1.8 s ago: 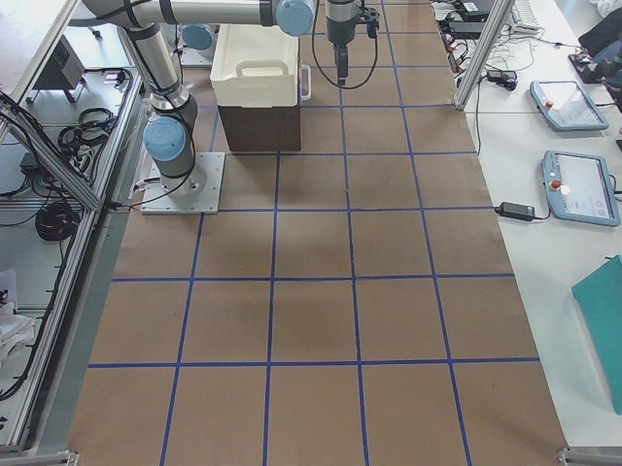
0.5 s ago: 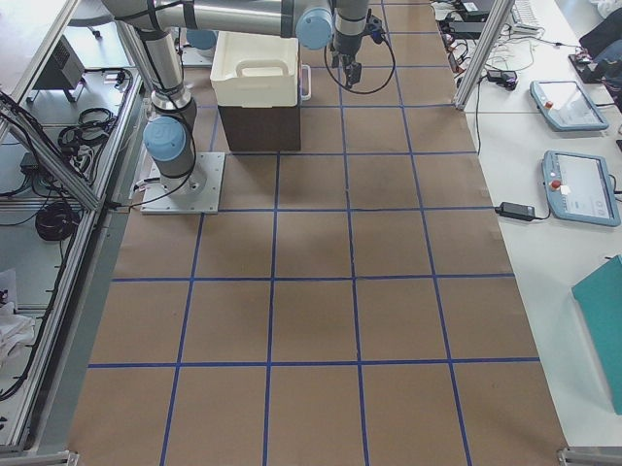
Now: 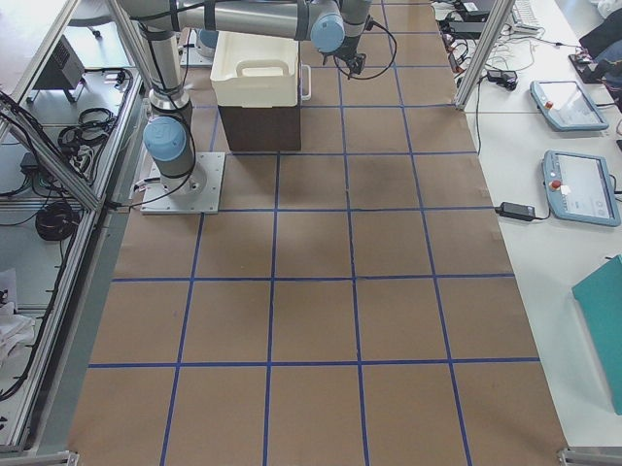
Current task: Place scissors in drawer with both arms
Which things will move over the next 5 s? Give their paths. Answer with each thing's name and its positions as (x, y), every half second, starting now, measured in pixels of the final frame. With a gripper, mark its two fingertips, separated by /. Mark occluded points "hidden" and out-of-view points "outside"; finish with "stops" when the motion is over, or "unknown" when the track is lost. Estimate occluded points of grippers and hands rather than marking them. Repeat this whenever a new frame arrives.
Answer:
robot's left gripper: outside outside outside (357, 0)/outside (357, 8)/(340, 6) (358, 12)/(342, 11) (358, 14)/(342, 13) (356, 15)/(344, 14) (354, 13)/(348, 13) (357, 6)/(351, 6) (357, 4)/(350, 4)
robot's right gripper: (326, 65)/(348, 79) (324, 66)/(347, 76) (321, 69)/(343, 77) (314, 70)/(336, 78) (310, 71)/(331, 80) (308, 77)/(328, 86) (308, 82)/(329, 91) (308, 83)/(328, 91) (306, 82)/(325, 90) (305, 85)/(322, 92) (308, 89)/(319, 94)

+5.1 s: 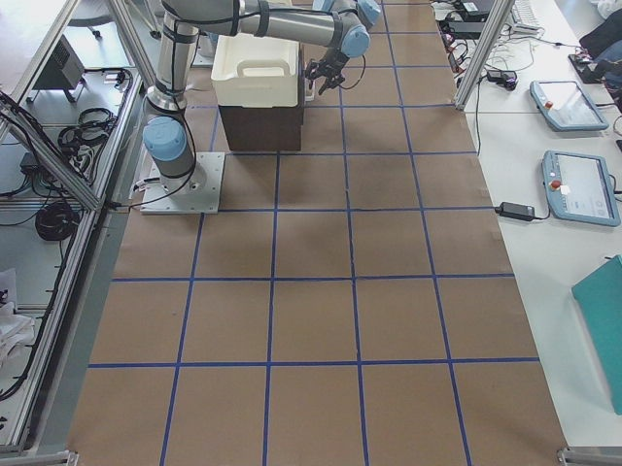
wooden drawer with white handle: (278, 86) (283, 86) (288, 86) (294, 86) (301, 86) (308, 86) (315, 86) (319, 86) (323, 86) (326, 86) (328, 86)
robot's right gripper: (308, 89)/(320, 94) (313, 90)/(321, 93) (318, 90)/(326, 93) (326, 90)/(335, 93) (330, 89)/(339, 92) (338, 88)/(347, 90) (346, 87)/(355, 88) (349, 86)/(358, 88) (354, 86)/(363, 87) stops

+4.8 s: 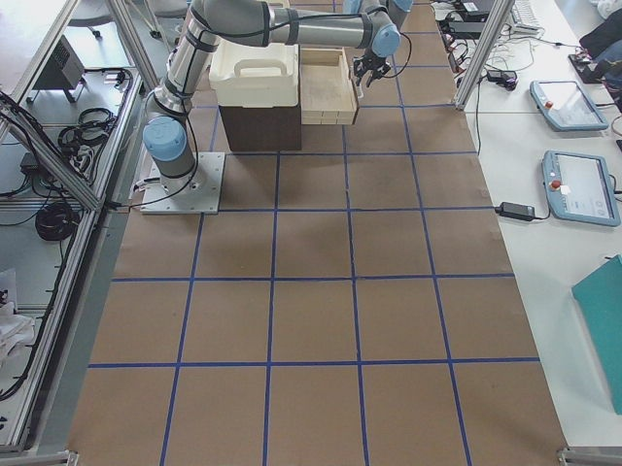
orange-handled scissors: hidden hidden hidden hidden hidden (338, 63) (326, 70) (323, 73) (322, 76) stops
robot's left gripper: outside outside outside (348, 7)/(340, 6) (342, 26)/(333, 26) (334, 54)/(326, 54) (330, 70)/(321, 70) (325, 73)/(317, 74) (327, 73)/(316, 74) (346, 44)/(329, 47) outside/(338, 4)
robot's right gripper: (357, 85)/(366, 87) (359, 85)/(369, 86) (358, 77)/(378, 80) (364, 61)/(389, 69) (351, 66)/(371, 82) (340, 68)/(351, 90) (342, 67)/(343, 89) (351, 65)/(352, 85) stops

